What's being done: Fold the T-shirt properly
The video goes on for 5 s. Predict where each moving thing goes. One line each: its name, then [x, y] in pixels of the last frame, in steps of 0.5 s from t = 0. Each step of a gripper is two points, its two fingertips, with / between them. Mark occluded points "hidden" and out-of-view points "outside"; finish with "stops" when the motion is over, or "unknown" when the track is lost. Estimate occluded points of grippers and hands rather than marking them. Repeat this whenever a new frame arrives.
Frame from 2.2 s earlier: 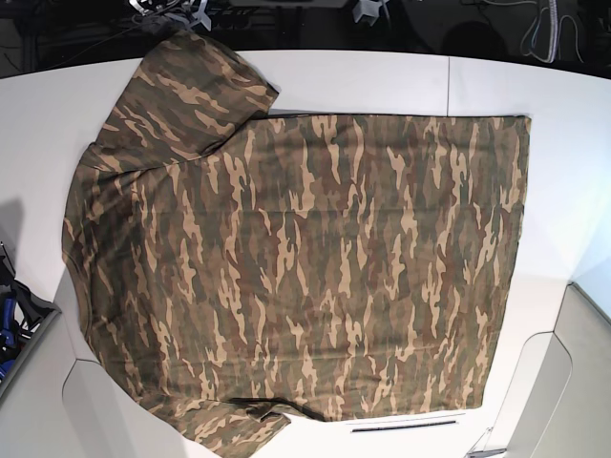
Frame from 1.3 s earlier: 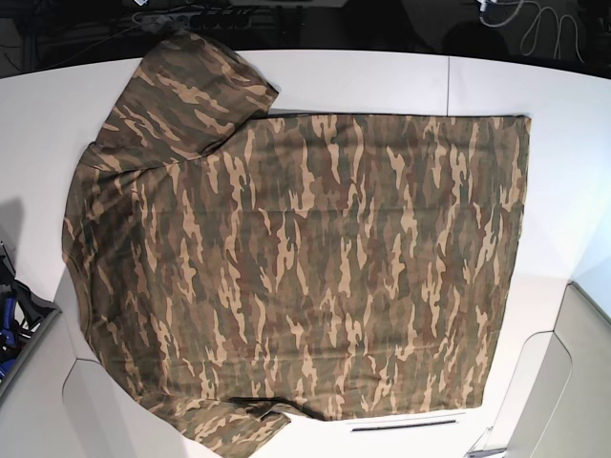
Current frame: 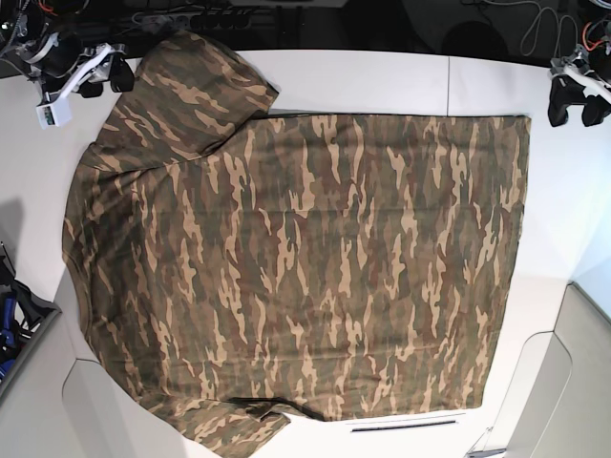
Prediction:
camouflage T-shirt: [286, 255] [286, 255] [286, 255] [286, 256] [285, 258] [290, 281] [291, 314] [291, 321] stops
robot's left gripper: [582, 127]/[548, 125] [562, 142]/[534, 145] [513, 129]/[487, 127] [490, 123]/[488, 123] [518, 163]/[516, 163] [533, 199]/[531, 199] [522, 264]/[519, 264] [520, 297]/[518, 297] [511, 277]/[494, 281] [540, 261]/[526, 269] [538, 234]/[520, 246]
robot's right gripper: [128, 83]/[101, 87] [170, 90]/[146, 92] [182, 87]/[157, 90] [175, 80]/[175, 80] [164, 93]/[164, 93] [145, 196]/[144, 196] [131, 285]/[130, 285] [142, 316]/[142, 316] [170, 283]/[157, 280] [115, 292]/[104, 286] [75, 238]/[62, 225]

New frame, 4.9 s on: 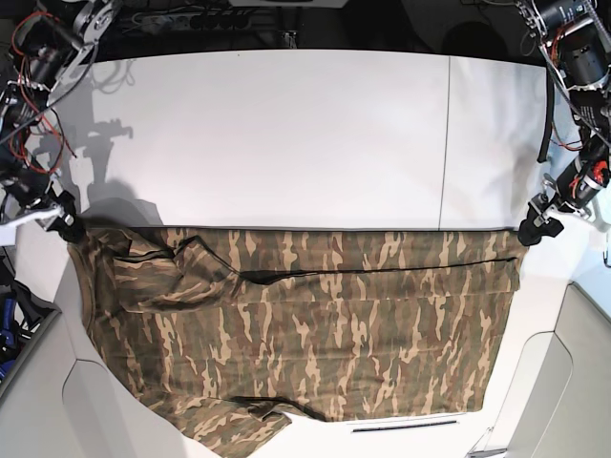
camouflage T-shirt: [289, 323] [288, 323] [287, 311] [286, 298] [284, 285] [281, 242] [278, 212] [278, 204] stops
robot's left gripper: [539, 236]/[522, 247] [527, 237]/[509, 250] [510, 249]/[494, 258] [497, 264]/[495, 264] [505, 229]/[503, 229] [532, 175]/[530, 175] [534, 126]/[532, 126] [537, 124]/[526, 125] [573, 145]/[560, 148] [577, 217]/[559, 216] [546, 277]/[521, 276]
robot's right gripper: [78, 241]/[69, 233] [99, 239]/[82, 226] [123, 250]/[109, 241] [120, 246]/[119, 245] [110, 201]/[109, 201] [90, 148]/[89, 148] [78, 112]/[77, 112] [78, 118]/[66, 113] [19, 171]/[7, 164] [44, 269]/[26, 264] [80, 300]/[64, 293]

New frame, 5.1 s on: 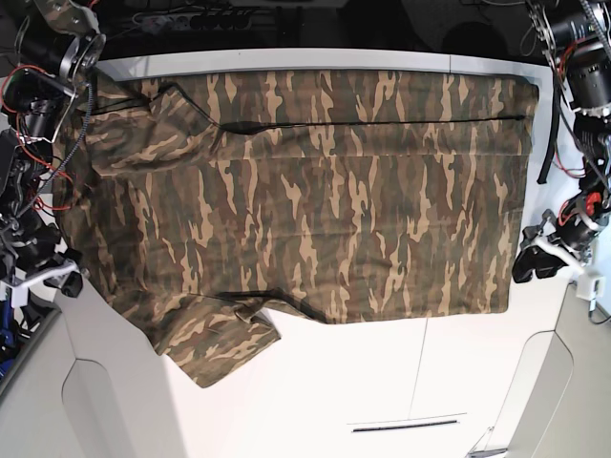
camouflage T-shirt: [279, 199] [279, 199] [279, 199] [280, 199] [282, 199] [283, 199] [278, 186] [271, 170] stops
robot's left gripper: [538, 280]/[514, 282] [529, 271]/[509, 280] [505, 276]/[485, 286] [499, 277]/[485, 283] [495, 283]/[494, 284] [506, 300]/[504, 300] [504, 248]/[502, 247] [494, 214]/[493, 214] stops
robot's right gripper: [76, 296]/[59, 289] [59, 272]/[44, 263] [86, 276]/[71, 268] [131, 276]/[121, 275] [130, 274]/[128, 274] [115, 284]/[114, 284] [107, 250]/[105, 251] [98, 216]/[97, 216] [95, 243]/[72, 242] [107, 305]/[84, 300] [150, 297]/[129, 291]

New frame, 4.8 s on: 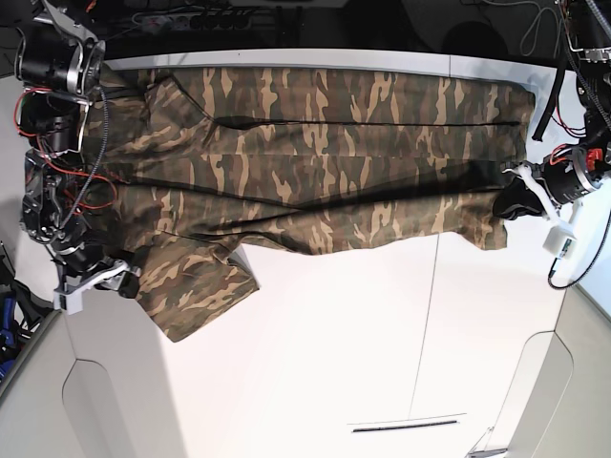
camouflage T-shirt: [269, 167] [271, 167] [271, 166] [270, 156] [269, 145] [267, 135] [267, 135] [267, 135] [267, 135] [268, 137] [269, 143]
robot's left gripper: [494, 216]/[493, 215] [494, 216]/[493, 215] [493, 215]/[491, 215] [509, 215]/[508, 214] [501, 177]/[499, 176] [524, 182]/[506, 171] [556, 179]/[524, 168] [540, 151]/[509, 145] [532, 142]/[503, 138] [488, 134]/[483, 133] [517, 179]/[514, 178]
robot's right gripper: [131, 296]/[109, 290] [147, 289]/[146, 289] [141, 288]/[141, 288] [94, 239]/[93, 239] [89, 165]/[88, 165] [94, 148]/[76, 145] [55, 178]/[55, 178] [116, 154]/[116, 154] [132, 148]/[132, 148] [138, 142]/[138, 142] [97, 156]/[97, 156]

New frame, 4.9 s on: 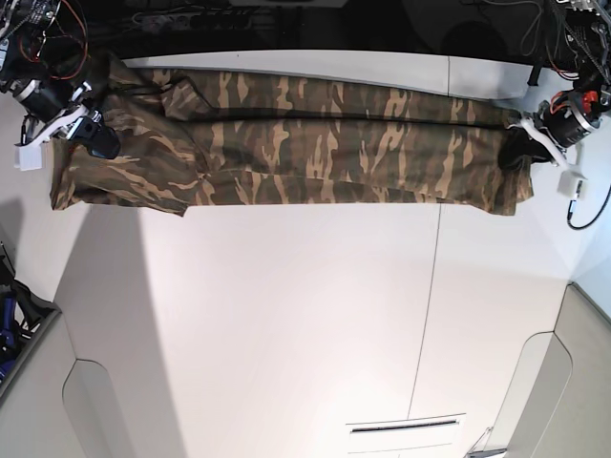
camouflage T-shirt: [272, 142] [258, 146] [244, 146] [236, 143] stops
robot's left gripper: [506, 169]/[502, 168] [508, 206]/[503, 203] [382, 183]/[378, 179] [297, 161]/[269, 131] [285, 154]/[258, 125] [290, 145]/[263, 117] stops
robot's right gripper: [111, 155]/[111, 155] [77, 158]/[75, 157] [77, 160]/[75, 159] [79, 156]/[63, 150] [107, 153]/[84, 148] [79, 158]/[55, 152] [99, 157]/[80, 147] [112, 149]/[97, 141] [98, 145]/[82, 138] [88, 147]/[76, 141] [70, 164]/[70, 164]

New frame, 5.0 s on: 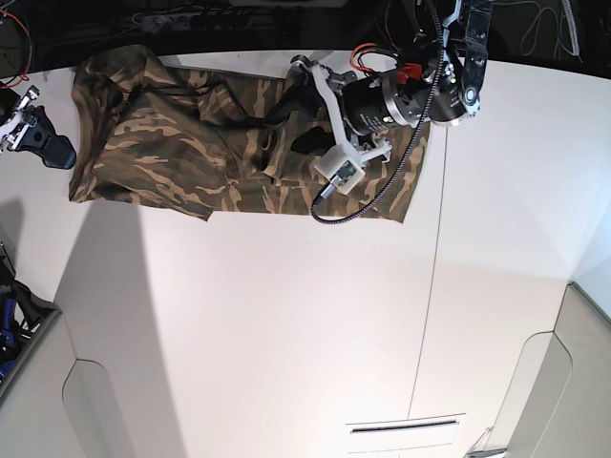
camouflage T-shirt: [239, 143] [239, 143] [236, 143] [227, 144] [227, 144] [227, 144] [227, 144] [221, 145] [189, 155] [165, 185] [165, 199]
robot's right gripper: [70, 164]/[70, 164] [135, 166]/[135, 166] [148, 150]/[147, 150] [119, 139]/[119, 139] [82, 176]/[72, 175] [53, 160]/[34, 153] [83, 146]/[68, 138] [111, 149]/[102, 145] [57, 164]/[56, 163] [6, 237]/[4, 237] [126, 250]/[123, 252]

